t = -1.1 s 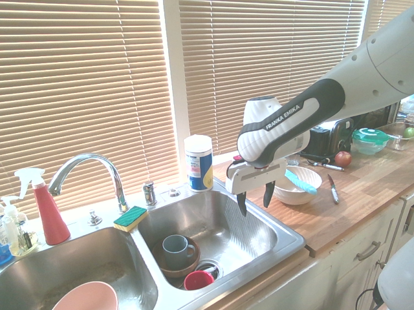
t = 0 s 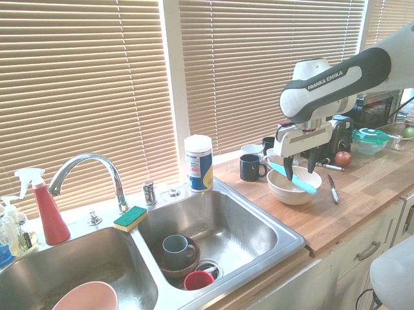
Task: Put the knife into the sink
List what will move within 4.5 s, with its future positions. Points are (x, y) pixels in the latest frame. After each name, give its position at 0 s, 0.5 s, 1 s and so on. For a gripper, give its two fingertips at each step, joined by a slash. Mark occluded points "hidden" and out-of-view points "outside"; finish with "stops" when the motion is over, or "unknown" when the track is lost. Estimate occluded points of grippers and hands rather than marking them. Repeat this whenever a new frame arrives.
light blue knife: (294, 178) (294, 178) (294, 178) (294, 178) (291, 179) (290, 164) (265, 174) (235, 211) (224, 233) (217, 246)
Franka robot gripper: (290, 181)/(310, 173) (297, 186)/(316, 179) (294, 188)/(310, 182) (293, 189)/(303, 185) (292, 191)/(299, 187) (291, 176)/(298, 173) (268, 188)/(276, 183) (240, 225)/(248, 219) (229, 247)/(235, 241) (221, 259)/(227, 253)

